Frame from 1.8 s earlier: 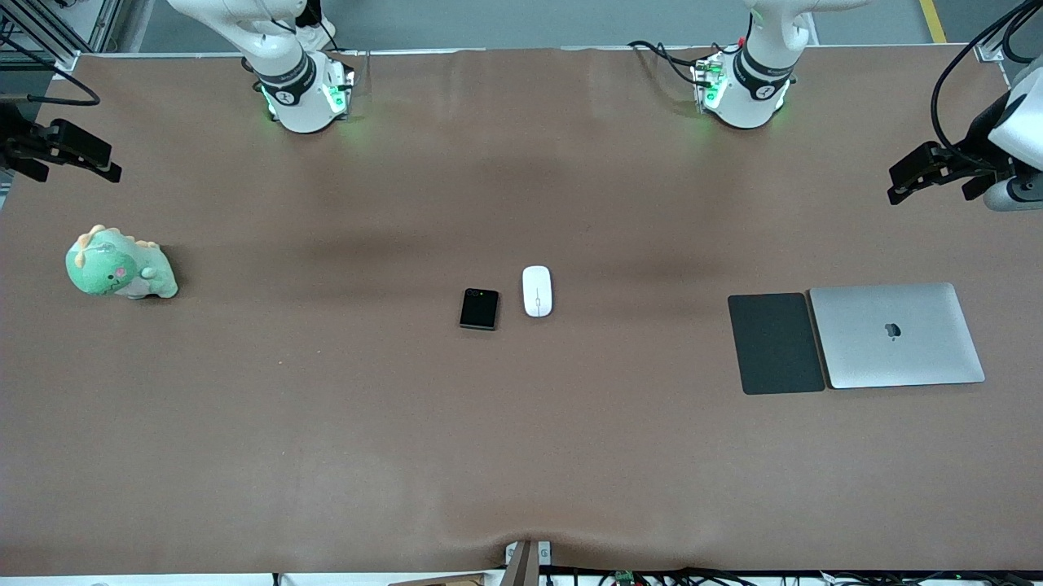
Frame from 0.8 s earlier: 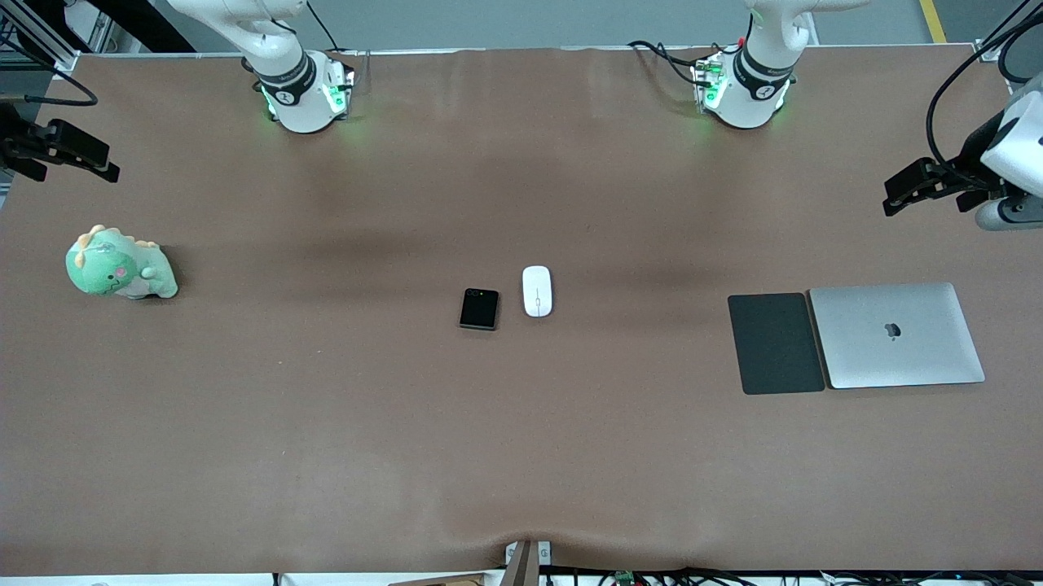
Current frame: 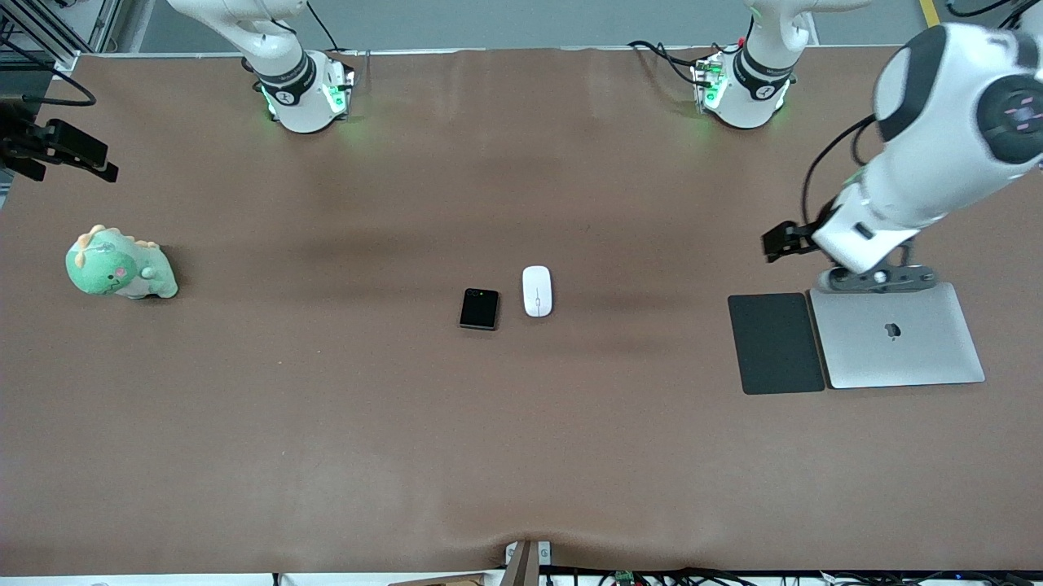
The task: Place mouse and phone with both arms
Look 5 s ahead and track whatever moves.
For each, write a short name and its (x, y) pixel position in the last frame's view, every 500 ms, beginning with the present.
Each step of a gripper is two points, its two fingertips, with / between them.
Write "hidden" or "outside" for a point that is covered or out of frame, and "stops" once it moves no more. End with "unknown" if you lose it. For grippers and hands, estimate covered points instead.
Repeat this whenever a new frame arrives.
white computer mouse: (536, 291) (536, 291) hidden hidden hidden hidden hidden hidden (649, 366) (718, 365) (787, 349)
robot's left gripper: (769, 257)/(827, 256) (648, 273)/(699, 270) (575, 280)/(622, 274) (528, 296)/(572, 290) (517, 297)/(558, 293) (520, 297)/(554, 293) (523, 299)/(549, 296) (545, 332)/(572, 326) (612, 369)/(642, 363) (707, 381)/(737, 375) (779, 357)/(809, 354)
robot's right gripper: (46, 175)/(114, 176) (46, 174)/(114, 176) (46, 174)/(114, 175) (46, 174)/(114, 175) (47, 174)/(114, 175) (48, 174)/(116, 175) (47, 177)/(115, 177) (72, 199)/(138, 198) (133, 236)/(197, 229) (284, 285)/(337, 267) (348, 290)/(396, 271)

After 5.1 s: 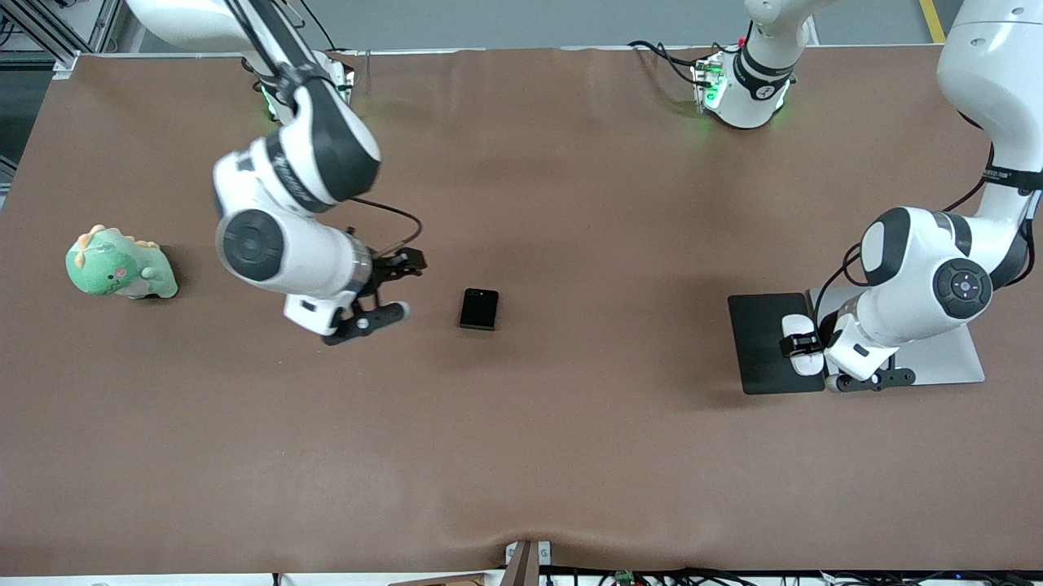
white computer mouse: (802, 343) (806, 340) (785, 342) (777, 347) stops
small black phone: (479, 309) (479, 309) (479, 309) (479, 309) (479, 309) (463, 306) (404, 294) (333, 283) (272, 278) (246, 277) (246, 275)
robot's left gripper: (786, 353)/(815, 350) (792, 349)/(820, 347) (771, 349)/(799, 350) (763, 354)/(790, 356) (762, 357)/(803, 359) (815, 379)/(867, 380) (873, 340)/(933, 332) (930, 279)/(992, 266) (921, 228)/(991, 216) (887, 200)/(959, 191) (909, 204)/(977, 193)
robot's right gripper: (371, 288)/(418, 269) (440, 294)/(485, 284) (455, 309)/(497, 301) (453, 307)/(494, 304) (460, 304)/(501, 305) (463, 302)/(497, 304) (408, 289)/(444, 292) (310, 274)/(346, 273) (261, 275)/(294, 274) (216, 274)/(247, 273) (225, 271)/(262, 269)

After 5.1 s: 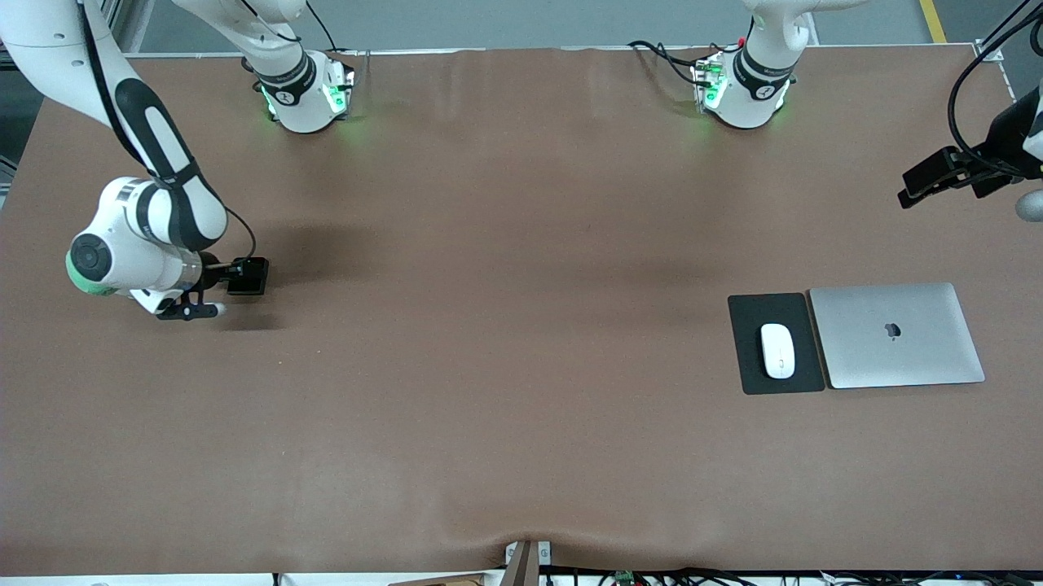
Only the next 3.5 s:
robot's left gripper: (905, 202)/(973, 193) (890, 190)/(958, 180) (892, 182)/(961, 172) (887, 179)/(956, 170) (900, 174)/(973, 169) stops
robot's right gripper: (221, 275)/(259, 273) (156, 298)/(202, 291) (22, 294)/(87, 286) outside/(67, 199) (32, 204)/(106, 193) (46, 176)/(117, 172) stops

